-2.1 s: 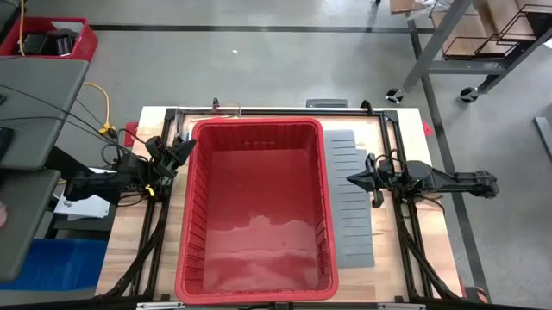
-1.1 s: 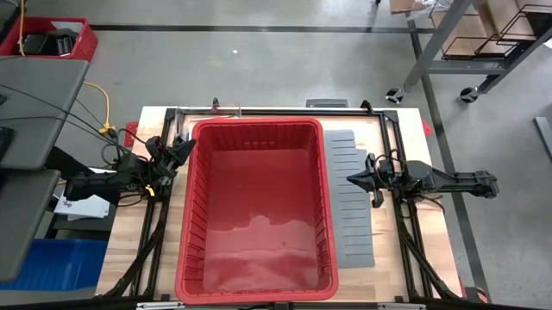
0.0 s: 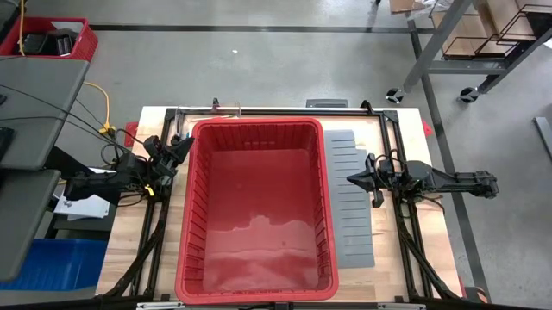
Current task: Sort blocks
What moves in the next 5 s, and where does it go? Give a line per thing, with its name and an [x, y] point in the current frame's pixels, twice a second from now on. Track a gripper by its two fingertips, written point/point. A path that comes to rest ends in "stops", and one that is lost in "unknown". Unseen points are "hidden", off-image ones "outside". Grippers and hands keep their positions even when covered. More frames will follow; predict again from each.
robot's left gripper: [194, 139]/[194, 139] [197, 122]/[197, 122] [229, 104]/[229, 104] [227, 89]/[227, 89] [240, 97]/[244, 102] stops
robot's right gripper: [346, 180]/[346, 180] [346, 180]/[346, 180] [347, 178]/[347, 178] [372, 137]/[372, 137] [366, 140]/[372, 140] [351, 141]/[359, 144] [346, 134]/[353, 138] [346, 132]/[354, 136] [345, 134]/[354, 137] [340, 137]/[348, 140] [330, 137]/[337, 139]

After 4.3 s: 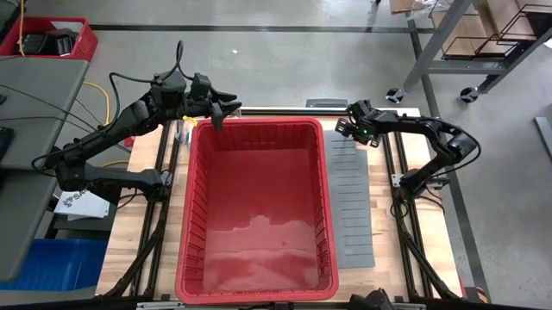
red plastic bin: [257, 211] [251, 213] [250, 213] [250, 213] [248, 213] [244, 214] stops
gray slotted divider: [336, 198] [335, 202] [335, 202] [334, 203] [331, 205] [327, 207] [322, 207] [327, 196] [333, 177] [336, 157] [337, 151]
robot's left gripper: [237, 97]/[241, 104] [237, 97]/[241, 104] [237, 97]/[241, 105] [237, 119]/[241, 125] [238, 138]/[243, 144] [238, 138]/[243, 144] [238, 138]/[243, 143] [251, 120]/[254, 126] [263, 90]/[266, 97] [292, 90]/[294, 97] [304, 89]/[305, 96]
robot's right gripper: [343, 135]/[351, 139] [331, 135]/[339, 138] [330, 130]/[336, 131] [326, 135]/[332, 136] [321, 139]/[327, 140] [318, 143]/[321, 143] [311, 140]/[311, 140] [320, 125]/[320, 125] [344, 105]/[344, 105] [355, 88]/[355, 88] [359, 83]/[359, 83]

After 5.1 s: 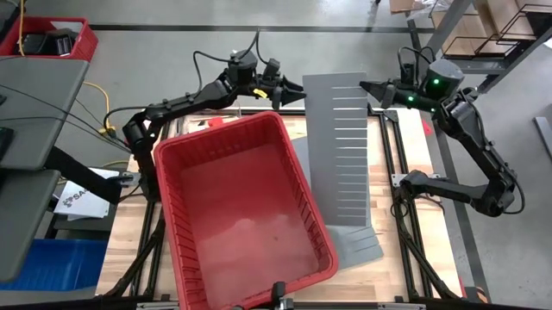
gray slotted divider: [336, 150] [336, 149] [329, 137] [323, 120] [321, 108] [316, 101] [313, 94] stops
robot's left gripper: [305, 90]/[306, 97] [311, 95]/[311, 100] [309, 92]/[309, 92] [298, 72]/[298, 72] [289, 63]/[289, 63] [278, 50]/[278, 50] [276, 46]/[276, 46] [275, 42]/[275, 42] [275, 42]/[275, 42] [275, 41]/[275, 41] [283, 56]/[282, 57]
robot's right gripper: [359, 83]/[359, 83] [359, 83]/[359, 83] [360, 80]/[360, 79] [381, 84]/[384, 78] [380, 135]/[385, 130] [369, 161]/[373, 158] [358, 161]/[359, 158] [356, 162]/[356, 157] [347, 159]/[349, 154] [338, 166]/[338, 162] [350, 167]/[350, 167]

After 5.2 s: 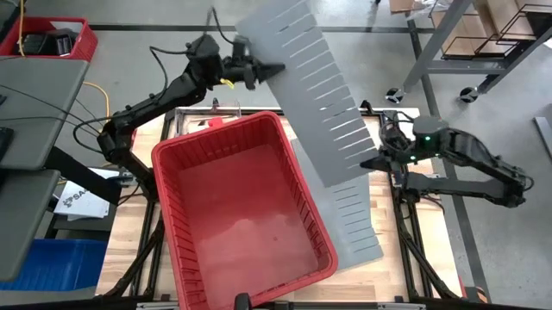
gray slotted divider: [312, 91] [313, 123] [313, 154] [310, 168] stops
robot's left gripper: [285, 66]/[285, 70] [262, 85]/[264, 94] [230, 104]/[233, 113] [230, 137]/[233, 144] [229, 129]/[234, 133] [212, 122]/[217, 125] [223, 128]/[227, 129] [212, 132]/[215, 133] [220, 132]/[224, 133] [228, 136]/[231, 137] [227, 139]/[231, 140]
robot's right gripper: [359, 167]/[359, 167] [381, 173]/[381, 173] [387, 183]/[387, 183] [382, 185]/[382, 185] [382, 185]/[382, 185] [382, 185]/[382, 185] [382, 186]/[382, 186] stops

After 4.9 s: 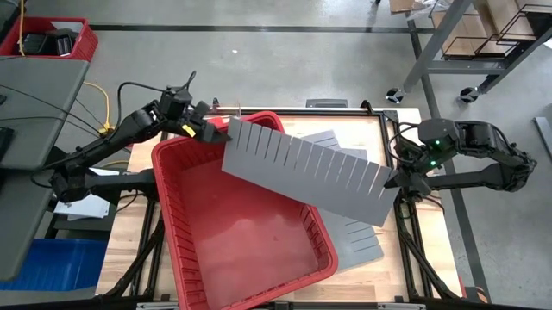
gray slotted divider: [310, 171] [309, 173] [304, 168] [295, 155] [285, 141] [273, 159] [282, 177] [293, 178] [296, 179] [293, 181] [290, 183]
robot's left gripper: [228, 139]/[231, 140] [233, 146]/[235, 147] [238, 130]/[238, 130] [228, 100]/[228, 100] [233, 85]/[233, 85] [241, 95]/[241, 95] [257, 106]/[257, 106] [267, 108]/[267, 108] [268, 108]/[268, 108] [269, 110]/[269, 110] [259, 106]/[259, 106]
robot's right gripper: [384, 189]/[384, 189] [384, 189]/[384, 189] [381, 187]/[381, 187] [358, 173]/[358, 173] [328, 198]/[328, 198] [288, 234]/[288, 234] [307, 260]/[307, 260] [320, 260]/[320, 260] [326, 262]/[326, 262] [329, 261]/[329, 261] [329, 267]/[329, 267]

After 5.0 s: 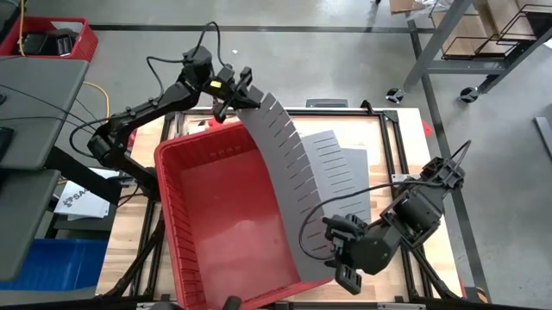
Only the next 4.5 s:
robot's left gripper: [259, 106]/[259, 106] [262, 102]/[260, 106] [266, 106]/[264, 111] [273, 109]/[271, 114] [272, 111]/[270, 115] [270, 106]/[269, 111] [273, 110]/[271, 115] [273, 110]/[272, 115] [272, 115]/[270, 120] [265, 129]/[263, 133]

